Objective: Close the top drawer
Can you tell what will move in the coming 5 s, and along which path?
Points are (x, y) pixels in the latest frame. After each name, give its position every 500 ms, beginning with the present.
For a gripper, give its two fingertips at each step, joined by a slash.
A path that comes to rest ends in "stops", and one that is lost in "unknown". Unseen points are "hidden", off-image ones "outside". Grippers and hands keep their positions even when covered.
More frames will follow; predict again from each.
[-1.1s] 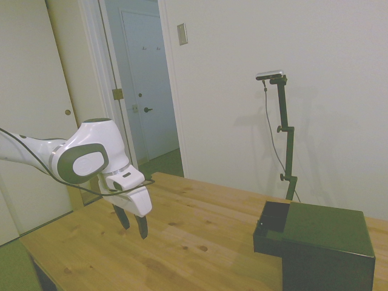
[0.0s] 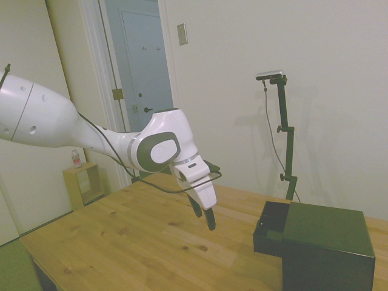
black top drawer: (291, 231) (291, 231) (291, 231) (291, 231) (293, 231) (296, 232) (298, 233) (305, 234) (314, 236) (319, 237) (320, 237)
gripper: (213, 226)/(201, 214) (231, 233)/(222, 219) (240, 235)/(230, 221) (240, 232)/(235, 224) (242, 230)/(240, 228) (250, 233)/(250, 233) (259, 235)/(259, 235) (267, 235)/(267, 235) (275, 237)/(275, 237) (280, 239)/(280, 239) (279, 238)/(279, 238)

